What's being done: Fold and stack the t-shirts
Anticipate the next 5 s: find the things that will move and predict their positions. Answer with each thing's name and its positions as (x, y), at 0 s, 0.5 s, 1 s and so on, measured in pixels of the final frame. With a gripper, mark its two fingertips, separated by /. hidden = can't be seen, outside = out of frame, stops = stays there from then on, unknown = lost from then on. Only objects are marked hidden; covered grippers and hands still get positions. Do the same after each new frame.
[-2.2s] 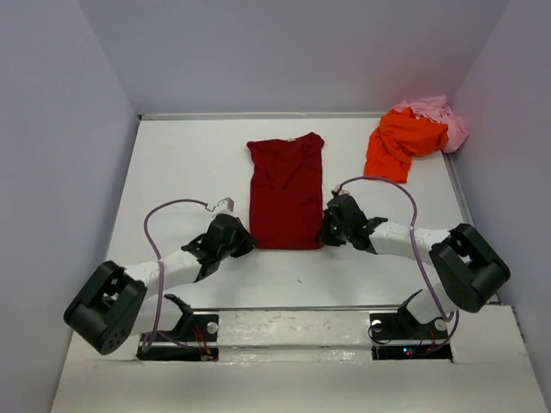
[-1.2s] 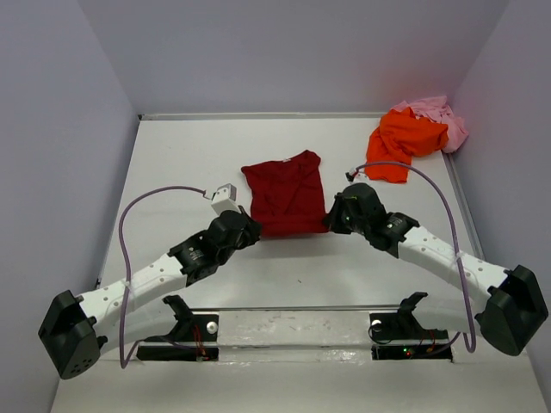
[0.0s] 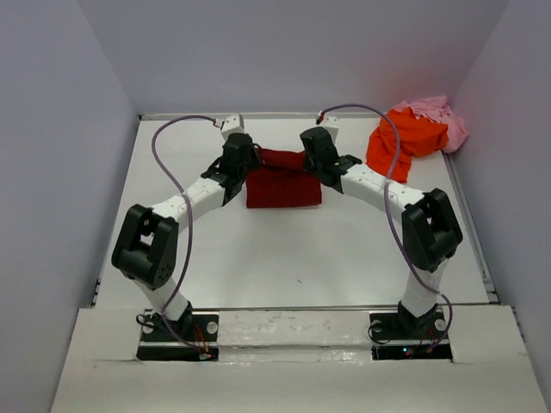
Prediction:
robot's left gripper: (256, 153)/(256, 153) (250, 158)/(267, 154) (228, 121)/(249, 115) (214, 136)/(235, 131) (209, 135)/(230, 129) (207, 135)/(228, 129) (209, 135)/(230, 129) (210, 135)/(231, 129) (210, 134)/(231, 128) (214, 134)/(234, 128) (224, 138)/(243, 132)
robot's right gripper: (313, 158)/(313, 158) (308, 166)/(326, 167) (298, 158)/(317, 157) (284, 176)/(301, 175) (276, 180)/(292, 179) (267, 190)/(283, 188) (270, 187)/(287, 185) (274, 178)/(291, 175) (283, 163)/(300, 160) (286, 164)/(301, 161) (288, 154)/(305, 151)

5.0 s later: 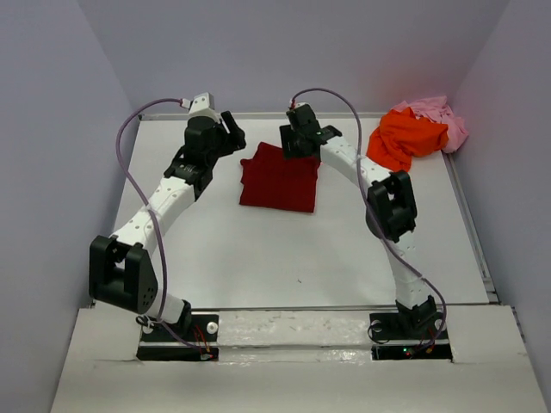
robot's left gripper: (224, 138)/(243, 132) (255, 166)/(270, 159) (261, 167)/(275, 161) (245, 145)/(261, 139) (213, 185)/(230, 177) (214, 184)/(228, 175) (214, 183)/(228, 175) (217, 195)/(231, 184) (237, 203)/(249, 190) (244, 197)/(253, 184) (253, 194)/(260, 181)
robot's right gripper: (288, 154)/(305, 151) (297, 173)/(314, 170) (297, 180)/(313, 179) (299, 166)/(316, 161) (270, 221)/(279, 206) (268, 215)/(279, 197) (272, 201)/(272, 200) (280, 199)/(280, 199) (281, 198)/(281, 198) stops

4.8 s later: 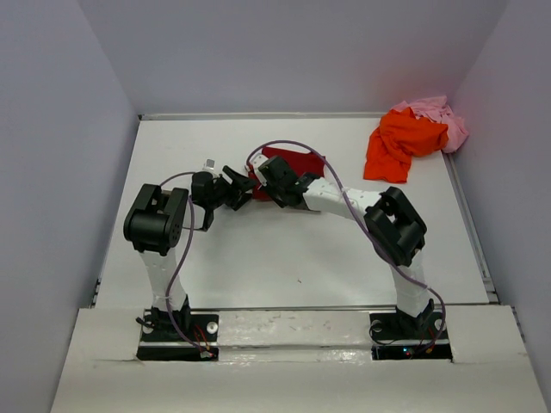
dark red t-shirt: (288, 180) (288, 180) (288, 180) (288, 180) (288, 180) (288, 180) (288, 181) (289, 181) (293, 182) (296, 184) (267, 165)
robot's left gripper: (251, 195)/(259, 182) (253, 194)/(259, 181) (250, 188)/(256, 174) (249, 194)/(257, 180) (253, 195)/(261, 182) (255, 197)/(259, 182) (255, 197)/(257, 182) (259, 189)/(261, 175) (266, 187)/(271, 173) (268, 184)/(268, 184) (241, 159)/(241, 159)
robot's right gripper: (282, 194)/(282, 194) (283, 196)/(283, 196) (283, 196)/(283, 196) (283, 196)/(283, 196) (283, 197)/(283, 197) (283, 197)/(283, 197) (283, 198)/(283, 198) (282, 198)/(282, 198) (283, 199)/(283, 199) (284, 201)/(284, 201) (290, 231)/(304, 223)

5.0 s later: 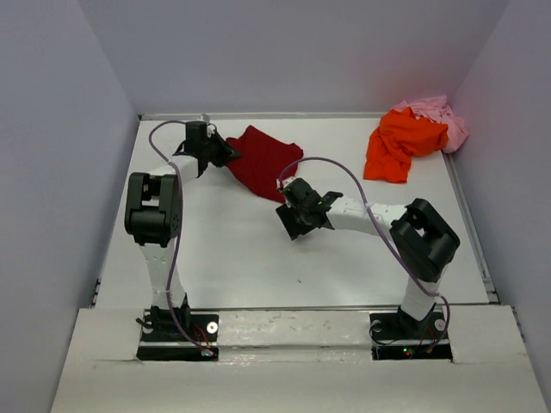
dark red t-shirt: (265, 163) (239, 147) (216, 142) (189, 142) (179, 141) (175, 141) stops
robot's left gripper: (239, 155)/(239, 155) (212, 145)/(212, 145) (188, 144)/(188, 144) (163, 146)/(163, 146) (151, 145)/(151, 145) (148, 146)/(148, 146) (142, 150)/(154, 141) (144, 142)/(157, 133) (129, 113)/(143, 103) (195, 116)/(212, 111) (269, 176)/(287, 181)
robot's right gripper: (290, 233)/(304, 224) (292, 249)/(306, 242) (290, 253)/(303, 246) (290, 255)/(303, 248) (289, 256)/(302, 249) (288, 255)/(300, 249) (287, 256)/(298, 250) (286, 256)/(297, 250) (285, 259)/(296, 253) (289, 261)/(300, 255) (299, 243)/(314, 237)

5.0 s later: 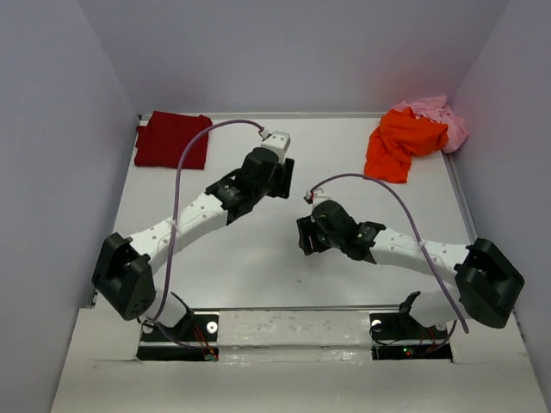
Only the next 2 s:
robot's left gripper: (269, 176)/(287, 181) (249, 177)/(272, 184) (258, 186)/(280, 194) (244, 180)/(268, 186) (235, 177)/(260, 180)
robot's right gripper: (299, 243)/(314, 237) (303, 218)/(320, 214) (301, 213)/(318, 208) (297, 201)/(315, 197) (298, 196)/(319, 193)

